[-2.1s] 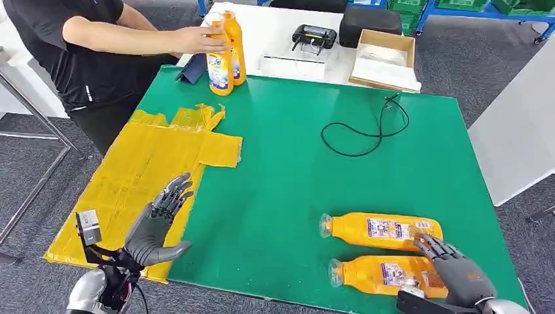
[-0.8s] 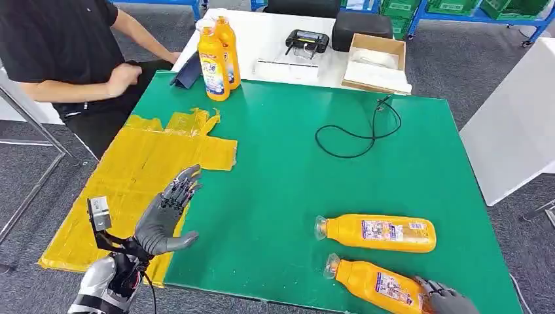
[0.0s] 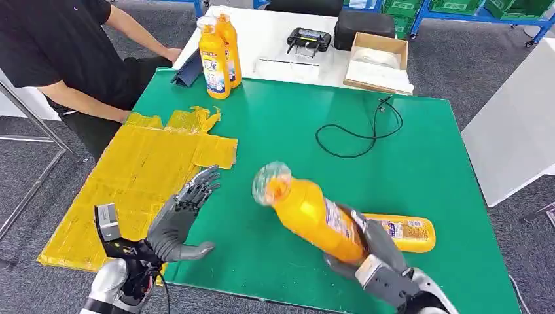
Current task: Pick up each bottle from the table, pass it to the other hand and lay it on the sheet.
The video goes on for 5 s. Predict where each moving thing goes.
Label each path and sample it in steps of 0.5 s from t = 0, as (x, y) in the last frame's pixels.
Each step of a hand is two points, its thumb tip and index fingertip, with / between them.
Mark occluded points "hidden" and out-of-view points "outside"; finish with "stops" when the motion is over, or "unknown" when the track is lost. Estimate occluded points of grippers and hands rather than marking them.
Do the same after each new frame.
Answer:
orange detergent bottle: (314, 217) (307, 195) (291, 195) (238, 222) (238, 229) (232, 227) (196, 208) (161, 197) (178, 210) (197, 208) (213, 191)
left robot hand: (213, 246)/(217, 167) (225, 249)/(228, 163) (231, 251)/(236, 162) (238, 256)/(249, 165) (242, 261)/(252, 190) (242, 257)/(249, 200) (216, 234)/(224, 190) (187, 218)/(201, 187) (203, 231)/(217, 205) (212, 231)/(234, 199) (214, 209)/(236, 170)
right robot hand: (326, 257)/(338, 206) (316, 239)/(332, 185) (301, 238)/(317, 183) (259, 261)/(264, 203) (251, 267)/(260, 213) (258, 275)/(267, 217) (304, 287)/(314, 220) (361, 297)/(373, 226) (373, 292)/(383, 224) (379, 282)/(388, 216) (390, 272)/(401, 209)
human hand on the left: (134, 114)/(135, 124) (135, 112)/(137, 123) (135, 111)/(137, 121) (135, 111)/(137, 122) (135, 114)/(136, 124) (134, 114)/(136, 125) (134, 114)/(136, 125) (134, 114)/(136, 125) (135, 114)/(136, 125) (135, 114)/(137, 124) (134, 92)/(136, 102)

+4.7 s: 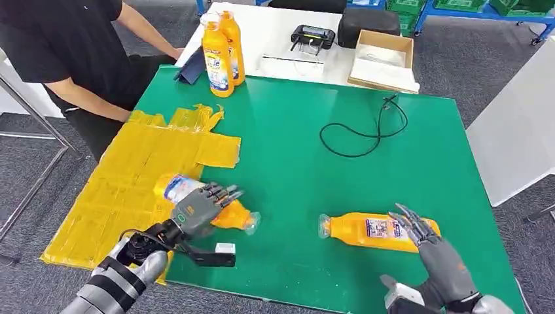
orange detergent bottle: (205, 203) (219, 183) (222, 171) (197, 186) (170, 174) (129, 150) (112, 148) (102, 113) (141, 81) (203, 68) (203, 68)
orange detergent bottle: (381, 232) (381, 232) (381, 232) (381, 232) (381, 232) (381, 232) (381, 232) (381, 232) (381, 232) (382, 233) (388, 245)
left robot hand: (213, 228)/(242, 192) (214, 196)/(232, 155) (230, 196)/(218, 126) (220, 198)/(214, 122) (196, 187)/(218, 113) (186, 175)/(221, 107) (186, 183)/(219, 118) (183, 192)/(215, 125) (183, 185)/(217, 118) (185, 175)/(220, 110) (201, 173)/(235, 120)
right robot hand: (382, 278)/(389, 213) (396, 269)/(409, 206) (408, 267)/(418, 220) (408, 253)/(420, 209) (408, 218)/(410, 178) (401, 217)/(394, 178) (385, 220)/(385, 174) (366, 230)/(372, 183) (378, 242)/(383, 200) (401, 252)/(403, 214) (413, 267)/(413, 234)
human hand on the left: (135, 114)/(137, 124) (134, 78)/(135, 87) (186, 134)/(189, 144) (158, 155)/(151, 178) (139, 151)/(130, 172) (119, 137)/(116, 155) (137, 129)/(141, 149) (107, 87)/(113, 103) (133, 54)/(141, 64) (195, 43)/(205, 47) (196, 47)/(206, 52)

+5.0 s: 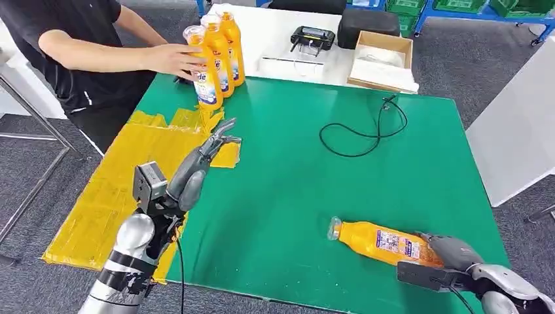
orange detergent bottle: (388, 245) (343, 204) (320, 179) (256, 199) (235, 221) (226, 234) (225, 238) (225, 243) (231, 247) (225, 214) (188, 175)
left robot hand: (201, 173)/(235, 120) (199, 186)/(230, 134) (225, 207)/(237, 138) (244, 231)/(244, 149) (248, 254)/(254, 165) (249, 266)/(258, 177) (248, 270)/(259, 191) (249, 273)/(259, 224) (249, 276)/(261, 224) (225, 240)/(245, 187) (199, 193)/(212, 158)
right robot hand: (413, 267)/(413, 234) (359, 242)/(371, 206) (326, 230)/(357, 185) (275, 247)/(297, 188) (258, 266)/(272, 207) (252, 276)/(261, 217) (251, 279)/(259, 220) (254, 278)/(263, 217) (270, 266)/(286, 198) (289, 247)/(313, 172) (301, 239)/(317, 154)
human hand on the left: (196, 47)/(206, 52) (121, 79)/(129, 88) (123, 119)/(119, 135) (123, 135)/(115, 154) stops

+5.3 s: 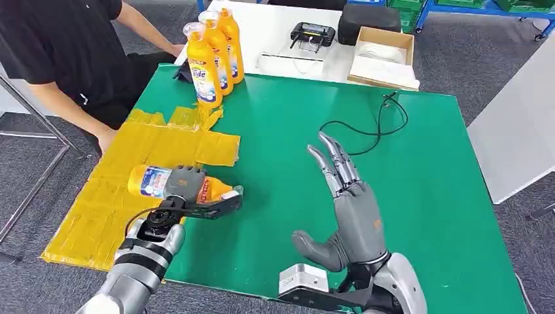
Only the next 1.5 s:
orange detergent bottle: (182, 186) (194, 186) (193, 191) (192, 193)
left robot hand: (196, 200)/(204, 172) (208, 200)/(219, 166) (211, 210)/(215, 158) (213, 217)/(212, 153)
right robot hand: (295, 235)/(309, 147) (289, 238)/(299, 154) (308, 254)/(314, 165) (320, 264)/(323, 171)
human hand on the left: (122, 134)/(114, 153) (123, 135)/(115, 154) (148, 156)/(134, 184) (162, 168)/(145, 203)

